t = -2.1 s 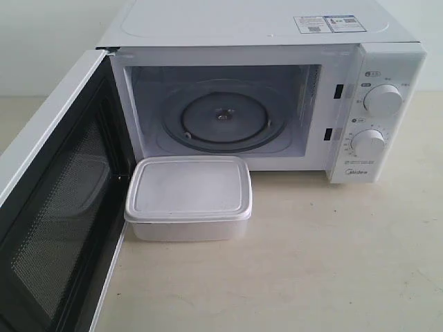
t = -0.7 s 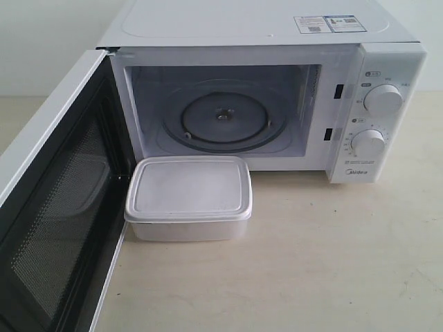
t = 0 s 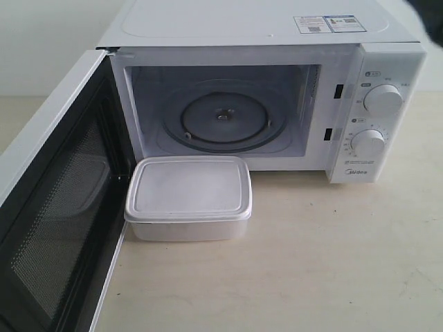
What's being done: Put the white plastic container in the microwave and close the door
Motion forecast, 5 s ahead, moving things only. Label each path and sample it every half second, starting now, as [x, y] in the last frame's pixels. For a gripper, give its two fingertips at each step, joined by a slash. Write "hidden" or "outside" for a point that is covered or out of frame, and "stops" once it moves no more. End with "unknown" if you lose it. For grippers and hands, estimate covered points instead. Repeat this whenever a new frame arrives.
robot's right gripper: outside [219, 138]/[219, 138] [189, 226]/[189, 226] [171, 208]/[175, 252] [179, 206]/[179, 250] [182, 191]/[180, 234] [177, 198]/[176, 240] [186, 194]/[186, 224] [188, 198]/[188, 223] [185, 210]/[185, 213] [189, 217]/[190, 220]

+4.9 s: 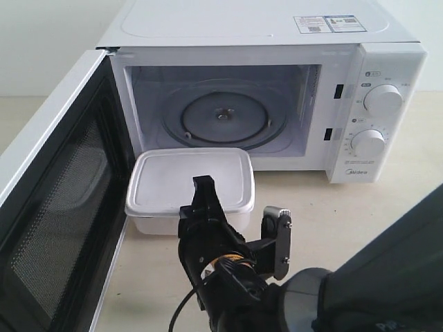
white plastic container: [190, 190] [192, 199] [199, 208] [202, 212] [202, 212] [202, 212] [203, 211] [196, 200] [186, 187] [192, 178] [198, 170]
robot's right gripper: [187, 210]/[188, 213] [192, 216]/[192, 219] [197, 204]/[197, 204] [184, 221]/[185, 240] [202, 217]/[202, 248] [211, 221]/[211, 253] [204, 218]/[204, 248] [202, 224]/[202, 227] [186, 211]/[186, 214] [192, 201]/[191, 204] [199, 187]/[198, 189]

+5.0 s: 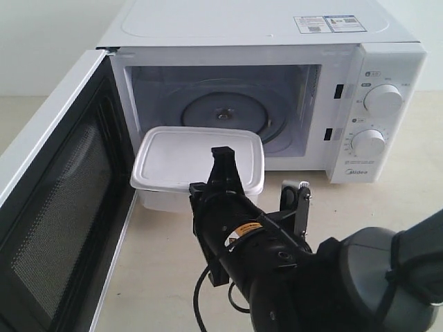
white plastic container: [198, 170] [198, 170] [199, 169] [204, 191] [209, 213] [213, 222] [216, 225] [216, 225] [216, 225] [215, 217] [207, 212]
robot's right gripper: [199, 187]/[198, 189] [194, 182]/[195, 185] [199, 186]/[199, 188] [208, 214]/[208, 216] [206, 188]/[206, 188] [212, 212]/[213, 221] [228, 240]/[234, 275] [225, 238]/[229, 272] [224, 230]/[228, 263] [231, 235]/[231, 239] [224, 228]/[224, 231]

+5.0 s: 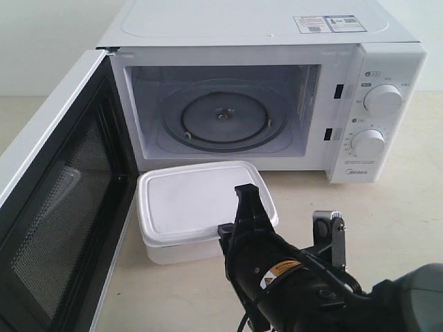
white plastic container: [207, 212] [208, 215] [209, 196] [214, 172] [218, 138] [223, 107] [215, 100] [218, 109] [218, 116] stops
robot's right gripper: [224, 228]/[224, 231] [230, 234]/[230, 237] [231, 217]/[231, 220] [234, 193]/[234, 196] [239, 158]/[239, 161] [239, 117]/[239, 120] [227, 108]/[227, 110] [233, 119]/[233, 121] [229, 107]/[234, 130] [213, 134]/[213, 134] [209, 133]/[209, 133]

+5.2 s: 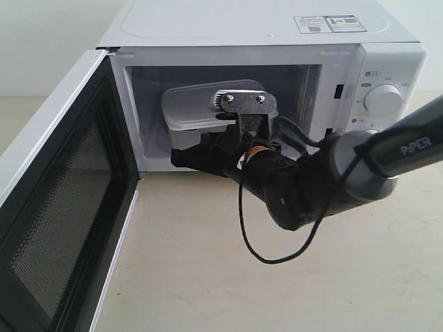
white plastic container: [218, 116] [213, 109] stops
robot's right gripper: [204, 139]/[204, 139] [199, 125]/[199, 125] [228, 137]/[228, 137] [252, 195]/[252, 195] [342, 255]/[342, 255] [423, 331]/[423, 331] outside outside outside stops

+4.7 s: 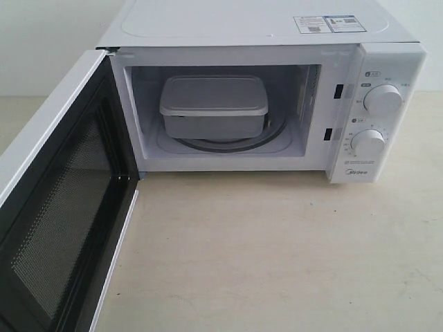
microwave door: [62, 206] [62, 206] [62, 206] [62, 206] [62, 206] [62, 206] [62, 206] [62, 206] [125, 211] [189, 199] [221, 165]
robot's left gripper: outside outside outside outside outside outside outside outside [66, 273]/[67, 275] [178, 189]/[180, 191] [210, 98]/[213, 99]

